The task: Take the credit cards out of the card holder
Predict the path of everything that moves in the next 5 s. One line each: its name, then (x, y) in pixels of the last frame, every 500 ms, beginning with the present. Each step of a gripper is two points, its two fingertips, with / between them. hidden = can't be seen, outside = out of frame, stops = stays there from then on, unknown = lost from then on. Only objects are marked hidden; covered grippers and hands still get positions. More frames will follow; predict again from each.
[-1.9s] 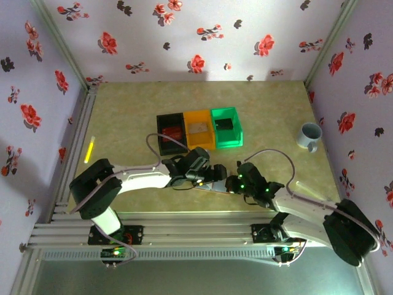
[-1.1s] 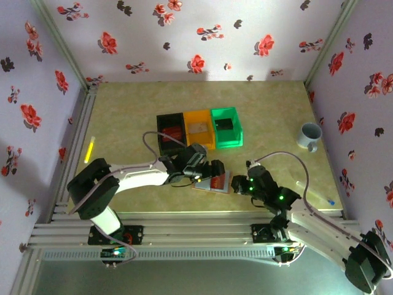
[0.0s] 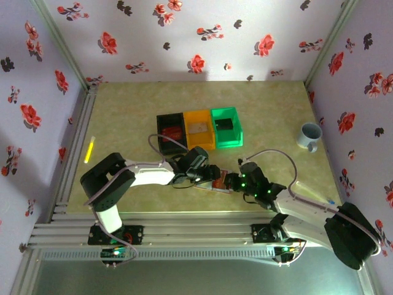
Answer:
robot's left gripper: (209, 178)/(219, 175) (210, 175)/(219, 173) (211, 177)/(219, 175) (214, 175)/(220, 174) (214, 176)/(220, 175) (216, 177)/(221, 176) (216, 178)/(221, 178) (217, 178)/(219, 178) (217, 178)/(217, 178) (214, 180)/(214, 180) (210, 178)/(210, 178)

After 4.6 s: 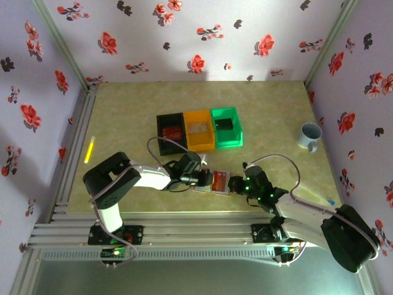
red VIP credit card: (219, 181) (215, 179) (211, 178) (209, 177) (211, 174) (214, 172) (215, 172) (210, 181) (201, 191) (196, 197) (192, 185)
robot's left gripper: (213, 179)/(213, 179) (210, 177)/(210, 177) (205, 175)/(205, 175) (204, 175)/(204, 175) (206, 171)/(206, 171) (209, 171)/(209, 171) (209, 172)/(209, 172) (195, 162)/(203, 163) (188, 187)/(196, 192) (192, 194)/(192, 194) (187, 182)/(187, 182)
robot's right gripper: (230, 181)/(230, 181) (227, 182)/(227, 182) (226, 181)/(226, 181) (219, 176)/(225, 177) (216, 177)/(222, 177) (213, 177)/(218, 177) (216, 176)/(216, 176) (216, 182)/(216, 182) (201, 197)/(201, 197) (200, 201)/(200, 201) (208, 194)/(211, 187)

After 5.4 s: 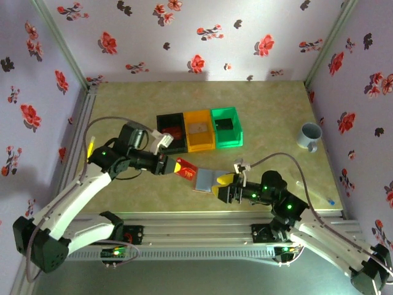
red VIP credit card: (185, 169) (175, 145) (172, 131) (171, 127) (172, 129) (171, 132) stops
robot's left gripper: (179, 167)/(179, 167) (168, 143)/(168, 143) (167, 127)/(167, 127) (169, 123)/(169, 123) (172, 126)/(172, 126) (173, 129)/(175, 128) (169, 128)/(175, 125) (158, 108)/(170, 104) (118, 122)/(141, 116) (109, 145)/(132, 139) (104, 143)/(126, 138)
robot's right gripper: (213, 187)/(218, 180) (220, 182)/(230, 173) (231, 172)/(245, 166) (230, 175)/(245, 168) (228, 176)/(242, 169) (228, 177)/(242, 169) (228, 177)/(242, 169) (229, 176)/(243, 169) (253, 158)/(275, 160) (271, 150)/(295, 155) (272, 145)/(294, 151)

